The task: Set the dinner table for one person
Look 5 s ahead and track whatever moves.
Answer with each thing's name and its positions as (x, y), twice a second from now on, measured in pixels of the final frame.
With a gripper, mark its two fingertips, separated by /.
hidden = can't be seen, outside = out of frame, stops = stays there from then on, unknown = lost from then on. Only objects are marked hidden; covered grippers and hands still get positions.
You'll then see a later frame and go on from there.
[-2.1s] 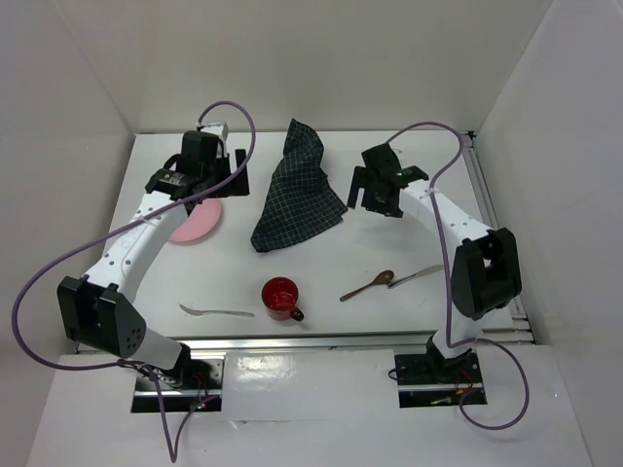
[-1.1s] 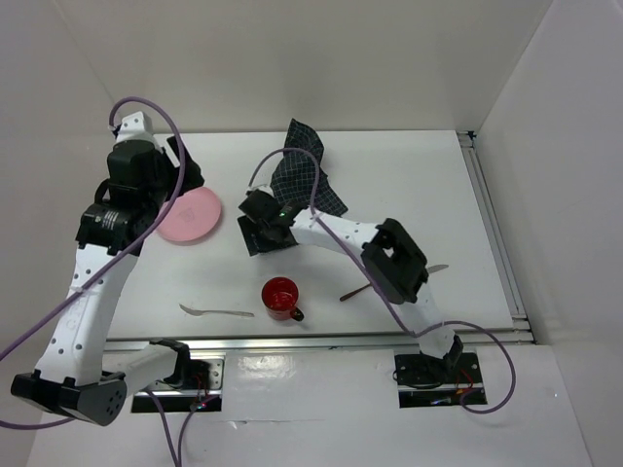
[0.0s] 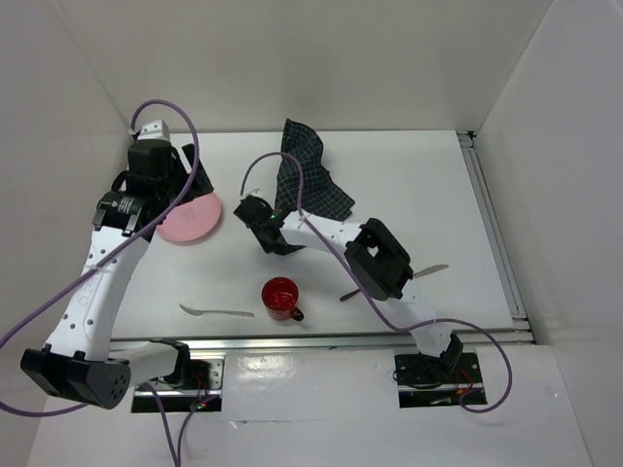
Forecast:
dark checked cloth placemat: (307, 191) (323, 166) (338, 179) (341, 194) (342, 194) (342, 190) (330, 180) (291, 177) (293, 209) stops
robot's left gripper: (176, 190)/(207, 179) (198, 180)/(224, 174) (278, 217)/(302, 214) (287, 188)/(309, 180) (289, 183)/(307, 171) (304, 179)/(312, 172) (291, 158)/(291, 158) (254, 131)/(278, 119) (223, 188)/(229, 186) (216, 245)/(239, 232) (236, 227)/(236, 226)
robot's right gripper: (276, 242)/(276, 242) (375, 181)/(376, 181) (381, 207)/(405, 213) (370, 217)/(395, 229) (330, 249)/(357, 252) (341, 255)/(348, 255) (358, 219)/(358, 219) (359, 226)/(365, 225) (347, 236)/(369, 235) (348, 255)/(372, 263) (339, 258)/(360, 267)

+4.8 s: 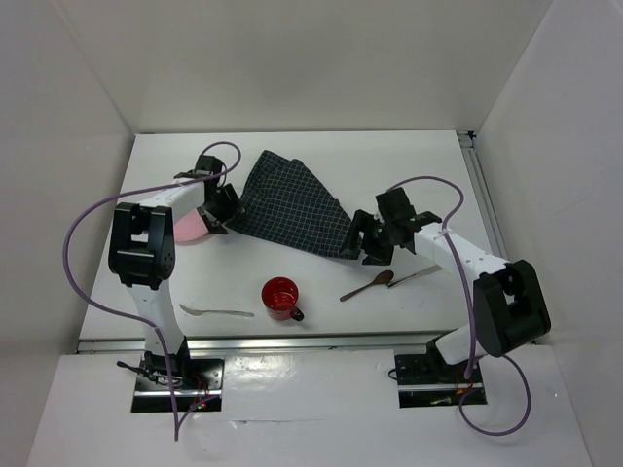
dark checked cloth placemat: (293, 209) (293, 207) (307, 182) (311, 195) (308, 214) stops
robot's left gripper: (225, 232)/(244, 221) (236, 218)/(236, 218) (241, 122)/(241, 122) (229, 225)/(243, 216) (232, 184)/(247, 178) (236, 189)/(255, 182) (249, 179)/(263, 175) (254, 174)/(266, 170) (259, 172)/(262, 171) (258, 168)/(258, 168) (257, 161)/(257, 161)
robot's right gripper: (341, 252)/(363, 262) (348, 258)/(351, 260) (382, 133)/(382, 133) (372, 233)/(388, 242) (378, 198)/(391, 204) (374, 189)/(390, 196) (370, 191)/(389, 198) (373, 194)/(385, 198) (374, 196)/(382, 199) stops

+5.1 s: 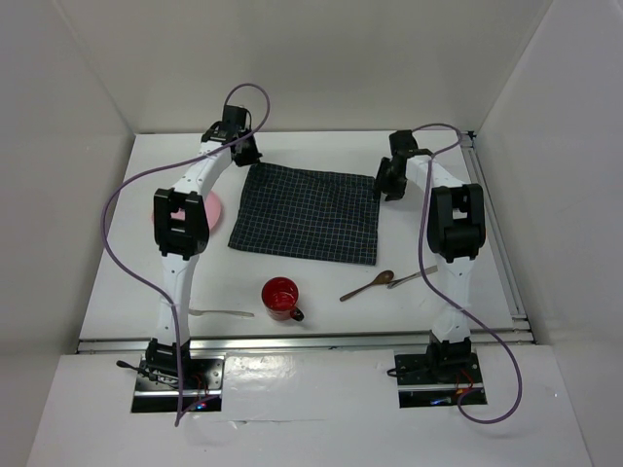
dark checked cloth placemat: (307, 214) (307, 214) (308, 212) (309, 210) (310, 210) (309, 210) (306, 207) (298, 194) (294, 193) (295, 198) (296, 200)
robot's left gripper: (257, 161)/(257, 161) (257, 161)/(257, 161) (244, 147)/(244, 147) (244, 148)/(250, 145) (255, 172)/(264, 168) (260, 171)/(261, 171) (250, 153)/(250, 153) (237, 142)/(237, 142) (228, 147)/(252, 138) (234, 156)/(239, 155) (246, 212)/(246, 212)
robot's right gripper: (375, 195)/(386, 199) (378, 193)/(378, 193) (378, 175)/(378, 175) (372, 164)/(372, 164) (370, 165)/(370, 165) (370, 166)/(370, 166) (370, 166)/(370, 166) (365, 148)/(365, 148) (348, 148)/(370, 155) (349, 175)/(356, 176) (347, 220)/(347, 220)

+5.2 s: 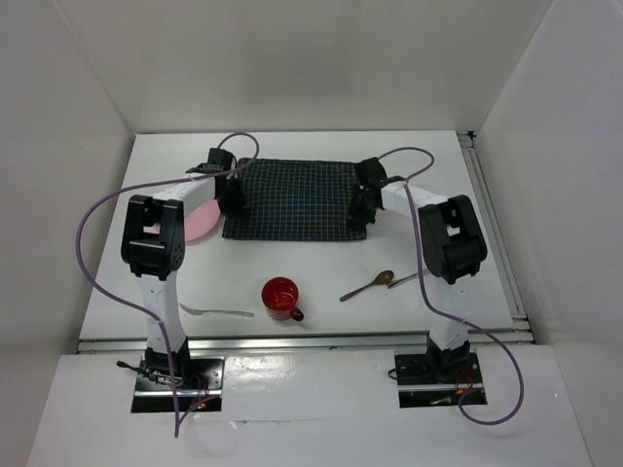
dark checked cloth placemat: (296, 200) (298, 212) (301, 224) stops
pink plate: (189, 213) (189, 213) (189, 213) (189, 213) (189, 213) (192, 211) (193, 211) (194, 205) (228, 191) (284, 193) (303, 215)
robot's left gripper: (246, 215)/(246, 215) (251, 240)/(251, 240) (245, 237)/(245, 237) (175, 213)/(197, 198) (173, 242)/(190, 223) (172, 241)/(187, 222) (161, 231)/(179, 210) (175, 244)/(181, 235) (173, 209)/(173, 209) (268, 214)/(268, 214) (271, 222)/(271, 222)
robot's right gripper: (349, 224)/(349, 224) (366, 248)/(366, 248) (365, 255)/(365, 255) (346, 199)/(370, 207) (347, 212)/(372, 219) (349, 216)/(374, 223) (348, 217)/(373, 224) (349, 221)/(374, 228) (350, 221)/(375, 228) (354, 224)/(380, 231) (362, 227)/(389, 235)

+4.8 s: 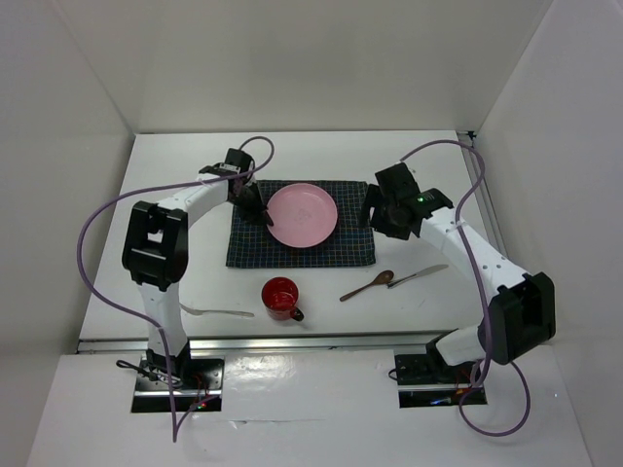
red mug: (281, 299) (281, 299) (281, 299) (281, 299) (278, 289) (341, 178) (355, 174) (357, 186) (355, 184) stops
robot's left gripper: (270, 224)/(270, 224) (272, 226)/(274, 225) (256, 220)/(281, 211) (171, 170)/(195, 152) (182, 192)/(205, 175) (190, 219)/(216, 202) (199, 229)/(227, 215) (199, 236)/(229, 223) (200, 262)/(229, 249) (198, 277)/(228, 261) (200, 310)/(225, 288)
robot's right gripper: (361, 225)/(388, 233) (363, 229)/(390, 237) (313, 236)/(345, 234) (283, 292)/(304, 281) (292, 281)/(293, 281) (354, 176)/(356, 176) (369, 175)/(371, 175) (372, 188)/(373, 189) (368, 184)/(370, 184) (351, 181)/(379, 186) (359, 144)/(390, 151)

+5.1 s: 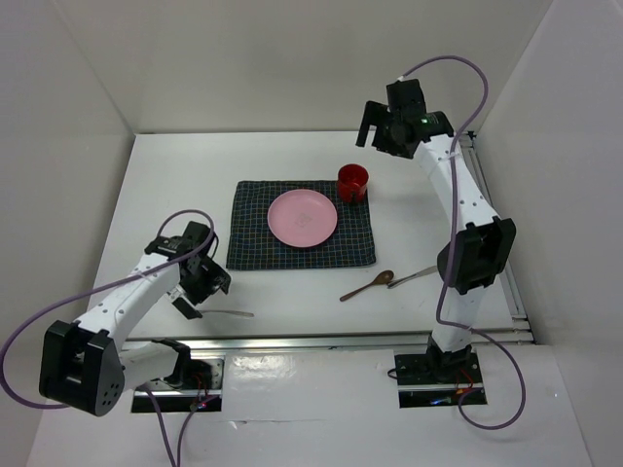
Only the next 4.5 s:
metal fork: (214, 311) (215, 311) (217, 301) (214, 260) (243, 233) (252, 227) stops
brown wooden spoon: (370, 284) (370, 284) (370, 284) (370, 284) (370, 284) (370, 284) (370, 284) (369, 284) (365, 281) (360, 255)
robot's left gripper: (200, 315)/(224, 292) (208, 320)/(225, 298) (215, 306)/(215, 306) (213, 251)/(213, 251) (252, 225)/(252, 225) (253, 227)/(253, 227) (244, 230)/(263, 228) (235, 201)/(257, 197) (234, 206)/(256, 203) (235, 206)/(256, 202)
robot's right gripper: (360, 144)/(391, 152) (357, 166)/(388, 172) (357, 170)/(388, 176) (359, 169)/(390, 174) (368, 187)/(400, 193) (380, 227)/(411, 236) (380, 263)/(407, 277) (351, 280)/(372, 294) (355, 286)/(360, 290) (357, 254)/(359, 255)

